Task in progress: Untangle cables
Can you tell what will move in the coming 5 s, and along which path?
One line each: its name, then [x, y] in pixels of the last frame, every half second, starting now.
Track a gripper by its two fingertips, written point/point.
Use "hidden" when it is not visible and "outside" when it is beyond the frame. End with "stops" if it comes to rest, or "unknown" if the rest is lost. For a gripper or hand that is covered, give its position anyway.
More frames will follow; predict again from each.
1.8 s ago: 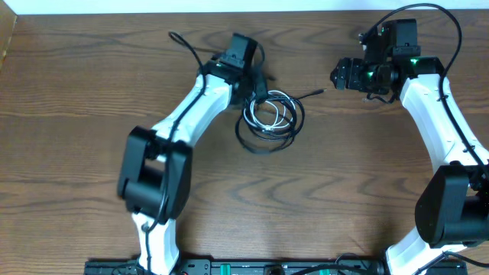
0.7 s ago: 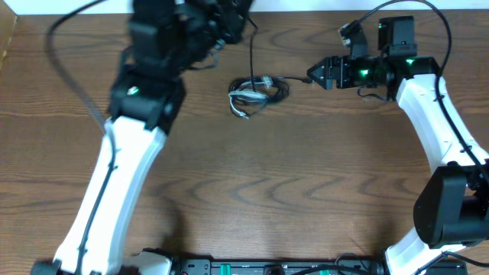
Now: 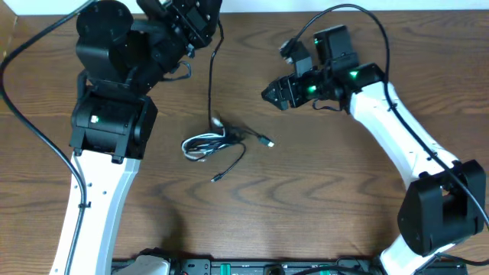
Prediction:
black cable bundle: [222, 136] [226, 142] [226, 142] [226, 142] [225, 142] [222, 142] [226, 101] [234, 79] [243, 75] [244, 74] [246, 82]
white cable: [206, 143] [212, 147] [212, 148] [212, 149] [212, 150] [207, 155] [222, 110] [234, 82] [246, 74] [248, 72] [255, 72]
robot's left gripper: outside [224, 59]/[225, 58] [208, 85]/[239, 79] [209, 127]/[240, 136] [209, 135]/[237, 148] [219, 145]/[221, 146] [231, 87]/[233, 87] [236, 47]/[237, 46] [245, 33]/[246, 32] [252, 34]/[252, 33] [264, 39]/[265, 38]
robot's right gripper: [264, 95]/[283, 86] [306, 90]/[327, 89] [309, 90]/[333, 90] [309, 90]/[334, 90] [309, 90]/[334, 90] [309, 90]/[334, 89] [287, 89]/[311, 86] [274, 79]/[293, 75] [273, 62]/[293, 56] [267, 64]/[279, 61] [261, 61]/[274, 61]

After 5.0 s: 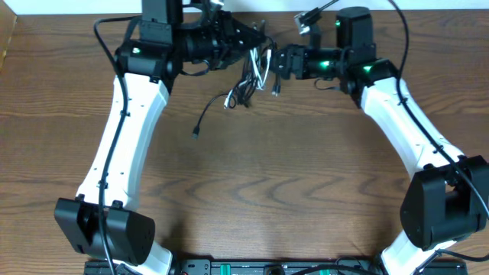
black cable bundle: [246, 82] [261, 86] [273, 84] [330, 99] [276, 99] [289, 102] [287, 106] [288, 106] [297, 107] [306, 112] [310, 116]
white cable: [255, 72] [272, 76] [278, 80] [329, 103] [285, 99] [293, 103] [290, 108] [292, 108] [300, 110] [314, 118] [320, 121]
robot's left gripper: [264, 39]/[265, 38] [275, 45]/[276, 44] [243, 58]/[244, 57] [186, 77]/[188, 77] [200, 71]/[212, 66] [224, 76]/[242, 71] [257, 86]/[276, 84] [270, 96]/[287, 95] [275, 105]/[276, 105] [265, 104]/[274, 102] [284, 114]/[299, 114]
robot's right gripper: [261, 61]/[274, 61] [270, 70]/[275, 71] [304, 88]/[304, 88] [346, 88]/[346, 88] [298, 62]/[298, 62] [296, 71]/[296, 71] [297, 76]/[297, 76] [296, 77]/[296, 77] [308, 82]/[308, 82] [318, 81]/[324, 82] [314, 81]/[331, 82]

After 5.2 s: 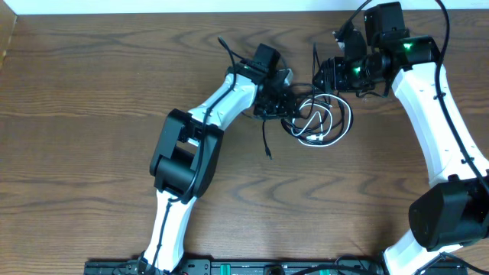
black cable bundle: [310, 117] [307, 117] [288, 109] [263, 98] [259, 97] [256, 97] [256, 100] [262, 104] [267, 106] [271, 108] [272, 111]
white cable: [320, 121] [318, 122] [303, 111] [282, 92] [276, 90] [266, 88] [260, 88] [265, 93] [267, 97] [270, 100] [272, 100]
robot's left gripper: [287, 116]/[301, 116] [295, 129]/[296, 129] [276, 86]/[277, 86] [273, 69]/[274, 69] [263, 66]/[264, 65] [262, 66]/[263, 65] [261, 67]/[262, 66] [254, 65]/[255, 64] [239, 71]/[241, 71] [234, 76]/[240, 73] [233, 96]/[240, 93]
robot's right gripper: [314, 82]/[333, 82] [316, 83]/[336, 84] [301, 86]/[322, 83] [281, 83]/[301, 76] [280, 79]/[298, 76] [267, 83]/[279, 81] [271, 83]/[273, 83] [296, 92]/[296, 92] [314, 66]/[314, 66] [310, 67]/[321, 64] [290, 89]/[303, 86]

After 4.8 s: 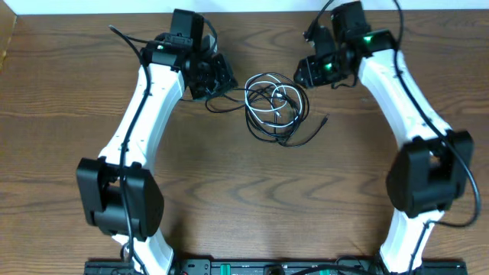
robot's left gripper: [231, 88]/[237, 85] [239, 100]/[246, 97] stops
robot's right gripper: [294, 79]/[308, 77] [285, 96]/[298, 94] [283, 97]/[283, 97] [297, 38]/[297, 38] [323, 30]/[328, 27] [299, 82]/[309, 79] [289, 111]/[295, 109] [282, 105]/[282, 105] [291, 55]/[291, 55] [293, 62]/[297, 61] [284, 100]/[288, 99]

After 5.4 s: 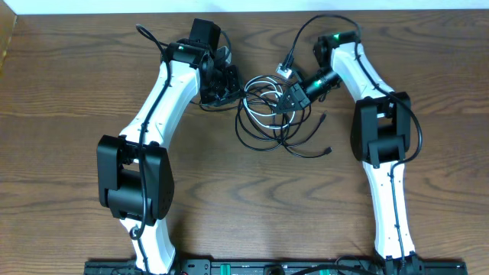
white cable: [269, 102] [270, 99] [283, 90] [302, 81] [314, 79] [325, 78] [336, 79] [331, 83] [337, 92] [332, 104] [330, 106]
robot's right gripper: [276, 112]/[278, 111] [279, 99]/[279, 99] [290, 64]/[290, 64] [306, 41]/[306, 41] [323, 4]/[323, 4] outside outside outside [351, 49]/[362, 56] [319, 78]/[341, 73] [289, 103]/[303, 94]

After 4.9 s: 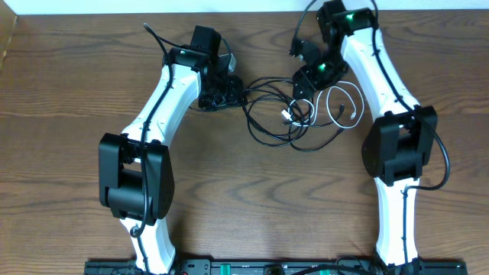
black cable bundle: [279, 112] [279, 112] [279, 112] [279, 112] [274, 107] [269, 103] [264, 98] [253, 94] [247, 98] [241, 102] [241, 102]
white cable: [330, 106] [330, 106] [330, 106] [330, 106] [324, 106] [318, 106] [312, 105] [302, 104] [299, 105] [296, 105] [296, 107]
robot's left gripper: [231, 105]/[247, 103] [241, 96]/[259, 93] [275, 87]/[298, 83] [281, 108]/[295, 105] [277, 101]/[287, 99] [282, 97]/[291, 95] [263, 52]/[264, 51] [262, 37]/[263, 37] [207, 58]/[208, 58] [207, 76]/[208, 75] [211, 77]/[212, 77]
robot's right gripper: [294, 98]/[309, 90] [278, 99]/[295, 88] [348, 53]/[371, 54] [348, 55]/[370, 56] [334, 58]/[357, 57] [333, 58]/[357, 57] [328, 62]/[347, 62] [280, 75]/[298, 67] [267, 90]/[278, 83] [260, 98]/[270, 89] [264, 98]/[267, 96]

